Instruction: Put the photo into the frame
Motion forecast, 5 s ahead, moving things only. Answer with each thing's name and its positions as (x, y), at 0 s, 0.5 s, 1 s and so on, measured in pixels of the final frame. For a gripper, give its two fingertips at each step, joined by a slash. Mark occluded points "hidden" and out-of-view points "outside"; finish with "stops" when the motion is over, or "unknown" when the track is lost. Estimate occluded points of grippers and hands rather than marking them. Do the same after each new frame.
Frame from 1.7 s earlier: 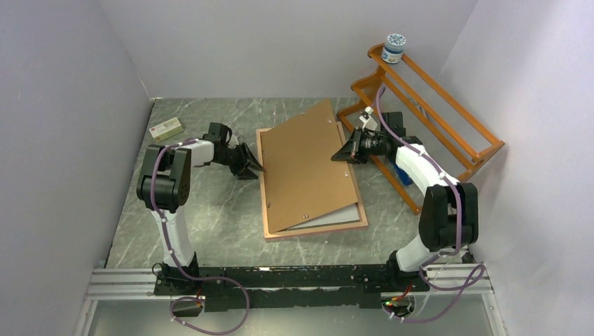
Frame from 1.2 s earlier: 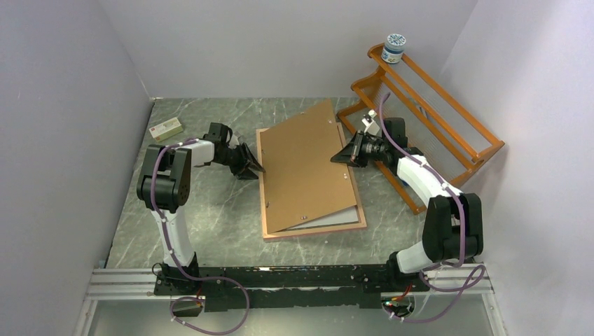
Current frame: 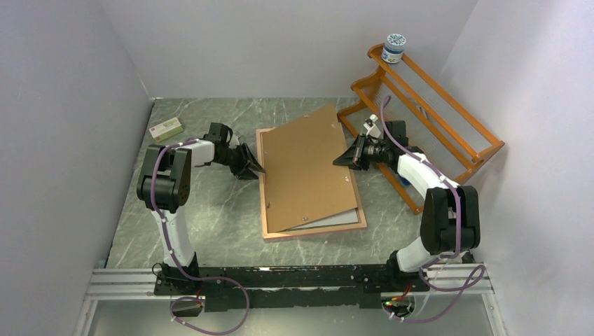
robot's right gripper: (335, 163)/(335, 163) (333, 163)/(333, 163) (326, 164)/(341, 174) (339, 167)/(360, 175) (343, 176)/(359, 182) (340, 179)/(354, 181) (336, 180)/(356, 182) (334, 178)/(354, 180) (340, 191)/(360, 192) (343, 196)/(356, 197) (349, 197)/(356, 197)

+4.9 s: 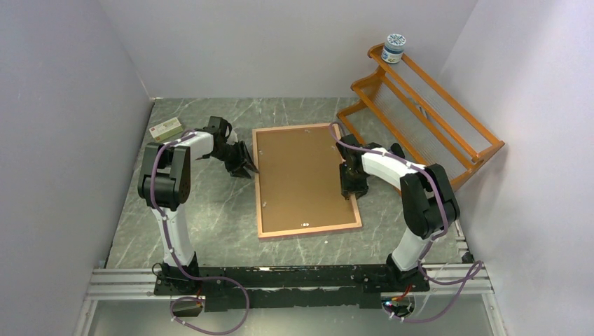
robot's left gripper: (250, 177)/(257, 172) (250, 177)/(257, 172) (250, 177)/(257, 172) (250, 177)/(257, 172) (250, 176)/(257, 172) (246, 176)/(257, 169) (250, 191)/(257, 185) (252, 192)/(256, 189) (251, 194)/(256, 190) (254, 194)/(257, 192) (256, 194)/(258, 193)
robot's right gripper: (348, 197)/(356, 197) (349, 197)/(356, 197) (348, 196)/(358, 195) (349, 196)/(355, 195) (349, 196)/(355, 195) (326, 178)/(339, 178) (277, 189)/(285, 192) (262, 205)/(264, 206) (265, 201)/(270, 203) (265, 204)/(265, 204) (263, 203)/(263, 203)

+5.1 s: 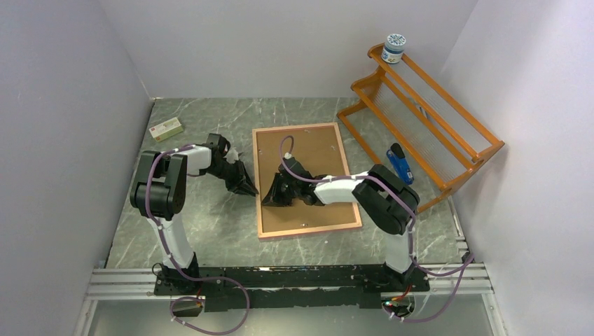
robot's left gripper: (256, 194)/(258, 193) (251, 188)/(258, 183) (249, 176)/(257, 171) (251, 174)/(257, 170) (253, 176)/(260, 171) (255, 177)/(260, 173) (256, 177)/(259, 174) (256, 177)/(259, 174) (256, 177)/(259, 174) (252, 178)/(256, 175) (235, 175)/(249, 168)
robot's right gripper: (263, 203)/(263, 203) (267, 179)/(269, 180) (268, 154)/(272, 155) (261, 153)/(265, 154) (262, 152)/(267, 153) (258, 151)/(264, 152) (256, 150)/(261, 152) (256, 151)/(260, 152) (254, 151)/(257, 152) (270, 140)/(278, 142) (329, 131)/(352, 138)

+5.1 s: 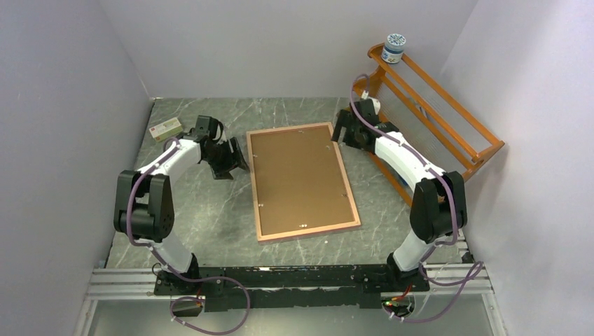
wooden picture frame: (299, 178) (299, 178) (299, 178) (299, 178) (296, 180) (285, 186) (280, 190) stops
brown backing board: (299, 178) (299, 178) (299, 178) (299, 178) (296, 180) (285, 186) (280, 190) stops
robot's left gripper: (234, 178)/(249, 170) (230, 181)/(248, 172) (231, 185)/(248, 173) (236, 182)/(251, 170) (239, 182)/(253, 170) (236, 185)/(249, 173) (227, 197)/(242, 185) stops
robot's right gripper: (336, 138)/(360, 145) (359, 161)/(382, 171) (350, 158)/(371, 169) (337, 171)/(357, 181) (325, 180)/(346, 187) (310, 200)/(331, 203) (315, 178)/(339, 180) (315, 167)/(336, 167) (319, 163)/(334, 163) (324, 162)/(329, 162) (321, 162)/(334, 164)

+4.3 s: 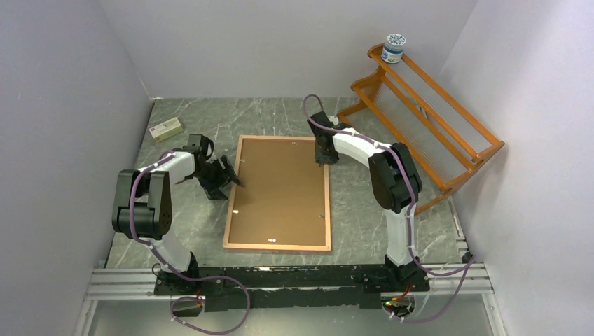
robot's right gripper: (323, 162)/(330, 163) (321, 162)/(333, 163) (321, 164)/(334, 167) (323, 167)/(330, 168) (325, 168)/(330, 169) (311, 144)/(329, 145) (292, 141)/(309, 132) (293, 144)/(308, 132) (294, 145)/(304, 135) (297, 141)/(302, 136) (293, 140)/(304, 132)

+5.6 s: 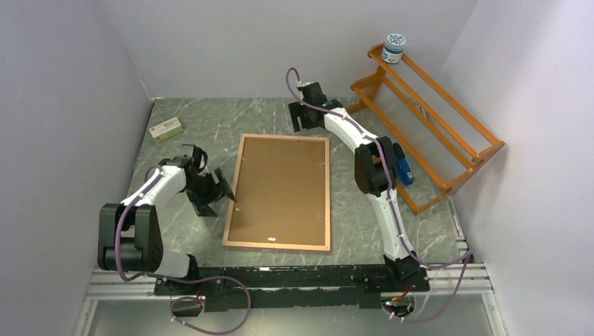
robot's left gripper: (217, 214)/(236, 201) (221, 236)/(242, 219) (231, 248)/(251, 232) (230, 241)/(250, 226) (214, 214)/(232, 197) (209, 187)/(225, 174) (213, 178)/(231, 165) (212, 199)/(230, 189) (215, 205)/(226, 201) stops
robot's right gripper: (297, 129)/(315, 124) (302, 126)/(320, 126) (299, 131)/(317, 130) (301, 131)/(318, 131) (316, 144)/(331, 147) (328, 180)/(346, 183) (329, 189)/(349, 194) (325, 177)/(347, 182) stops

